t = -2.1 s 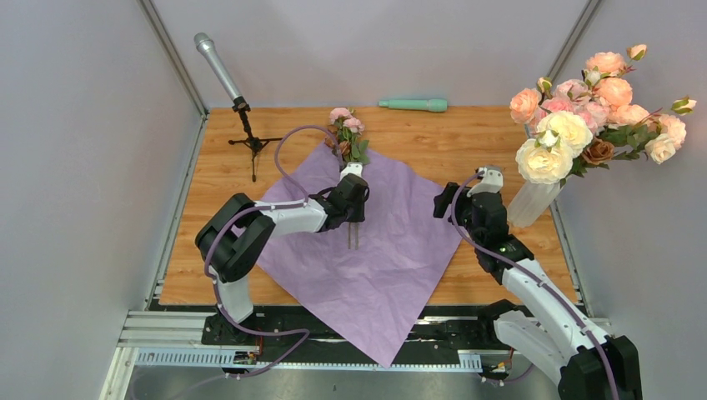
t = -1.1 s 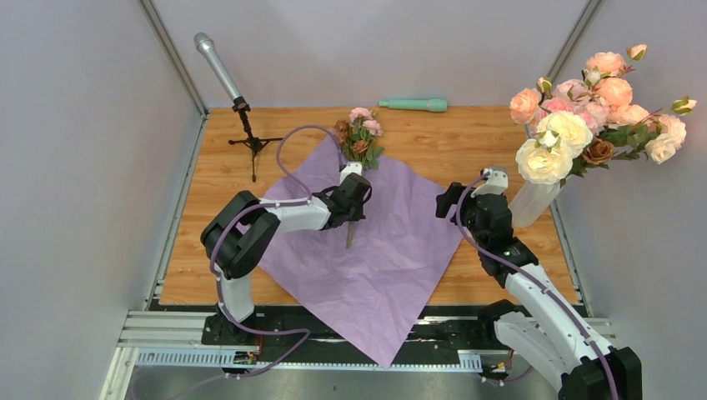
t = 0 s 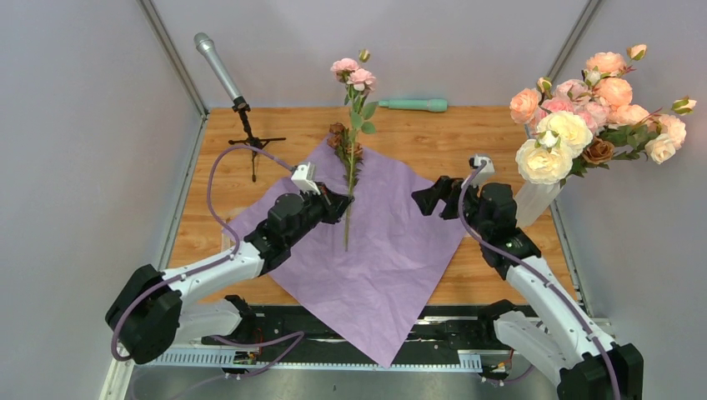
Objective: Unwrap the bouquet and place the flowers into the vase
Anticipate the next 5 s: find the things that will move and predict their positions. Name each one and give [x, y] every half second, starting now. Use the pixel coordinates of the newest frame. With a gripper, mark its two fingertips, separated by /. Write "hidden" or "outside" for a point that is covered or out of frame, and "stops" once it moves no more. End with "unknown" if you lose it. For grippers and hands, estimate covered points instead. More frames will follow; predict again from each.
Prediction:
pink rose stem: [353, 128] [369, 124] [376, 126] [382, 128] [397, 116] [442, 88] [475, 72] [493, 62] [504, 56] [508, 54] [507, 61]
cream rose stem: [551, 152] [551, 152] [551, 152] [551, 152] [555, 151] [568, 154] [574, 156] [577, 157] stops
robot's left gripper: [353, 196]/[353, 196] [357, 209]/[357, 209] [358, 222]/[358, 222] [353, 224]/[353, 224] [337, 203]/[360, 221] [281, 169]/[312, 181] [267, 176]/[300, 186] stops
robot's right gripper: [413, 193]/[437, 192] [384, 147]/[398, 145] [373, 139]/[383, 139] [374, 138]/[374, 138] [384, 126]/[385, 126] [458, 89]/[461, 88] [488, 79]/[491, 77] [507, 60]/[510, 59] [513, 53]/[516, 52] [516, 54]/[519, 53] [517, 61]/[520, 60]

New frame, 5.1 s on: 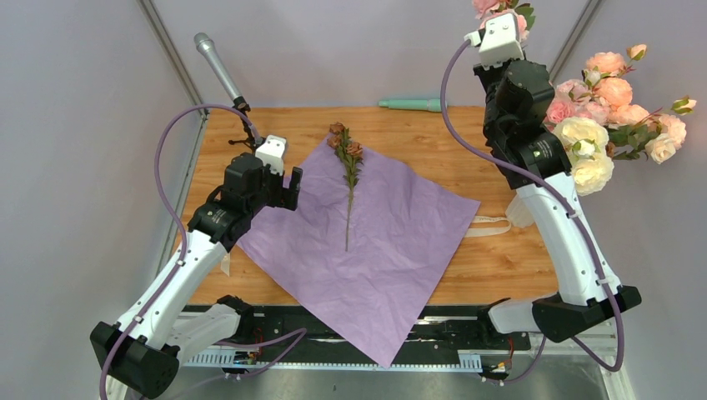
pink rose stem: [507, 62] [523, 69] [525, 77] [528, 84] [528, 91] [529, 95] [529, 98] stops
robot's left gripper: [266, 178]/[298, 188] [266, 178]/[299, 188] [267, 178]/[299, 188] [267, 178]/[299, 188] [267, 178]/[299, 188] [267, 178]/[299, 188] [267, 178]/[299, 188] [268, 179]/[300, 189] [268, 180]/[300, 190] [270, 182]/[302, 190] [297, 187]/[326, 192]
robot's right gripper: [518, 62]/[521, 61] [537, 69]/[540, 68] [534, 81]/[537, 80] [536, 94]/[539, 93] [536, 103]/[539, 103] [537, 108]/[542, 108] [525, 116]/[545, 115] [495, 123]/[537, 120] [474, 133]/[518, 126] [433, 154]/[473, 140] [401, 186]/[435, 172]

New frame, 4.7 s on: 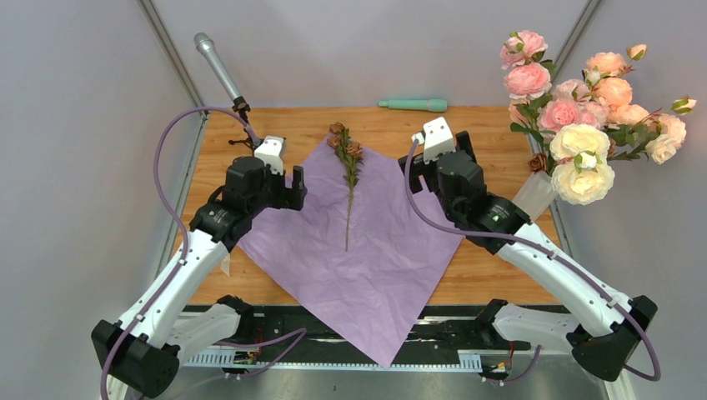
brown rose stem: [348, 175] [348, 175] [348, 175] [348, 175] [349, 175] [349, 169] [353, 158] [362, 143] [367, 152] [364, 153] [371, 139]
robot's left gripper: [274, 183]/[306, 189] [313, 188]/[339, 193] [345, 181]/[364, 183] [346, 179]/[360, 180] [349, 183]/[354, 183] [353, 185]/[353, 185] [349, 164]/[349, 164] [359, 176]/[359, 176] [363, 185]/[363, 185] [361, 186]/[361, 186] [348, 185]/[371, 196]
robot's right gripper: [415, 165]/[453, 150] [415, 183]/[448, 174] [428, 183]/[458, 180] [431, 182]/[458, 180] [431, 182]/[457, 181] [429, 182]/[453, 180] [408, 181]/[428, 177] [366, 179]/[381, 169] [346, 170]/[365, 167] [349, 170]/[360, 168] [367, 162]/[369, 161]

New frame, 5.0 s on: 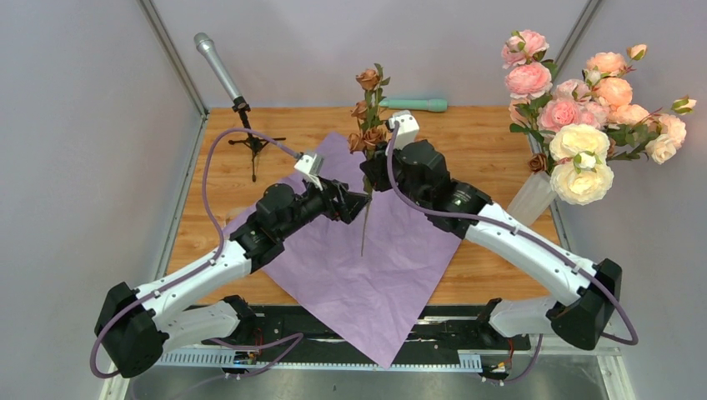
brown rose stem: [368, 141] [437, 98] [505, 72] [534, 70] [546, 79] [548, 85] [550, 92] [551, 98] [550, 103] [547, 107] [538, 112]
cream rose stem: [579, 167] [579, 167] [580, 167] [585, 166] [594, 171] [596, 172] stops
robot's left gripper: [349, 185]/[370, 196] [303, 169]/[331, 177] [276, 171]/[308, 179] stops
robot's right gripper: [364, 164]/[365, 164] [443, 122]/[446, 121] [509, 97]/[512, 96] [544, 93]/[547, 92] [550, 102]/[553, 101] [553, 105]/[557, 105] [551, 110]/[554, 111] [549, 116]/[552, 116] [548, 122]/[551, 123] [546, 124]/[550, 124] [537, 128]/[551, 129]

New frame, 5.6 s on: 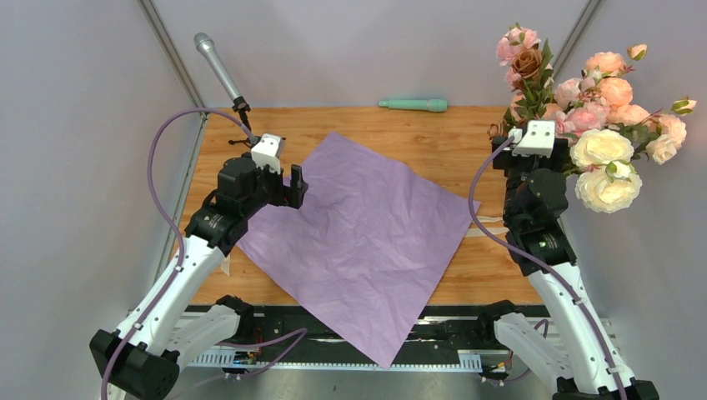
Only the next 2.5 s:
robot's left gripper: [276, 176]/[307, 184] [276, 176]/[307, 184] [276, 176]/[307, 184] [272, 175]/[304, 183] [266, 176]/[299, 182] [250, 175]/[284, 178]
robot's right gripper: [510, 137]/[546, 139] [486, 149]/[527, 147] [491, 152]/[531, 153] [482, 168]/[522, 166] [450, 191]/[485, 183] [411, 188]/[446, 177]

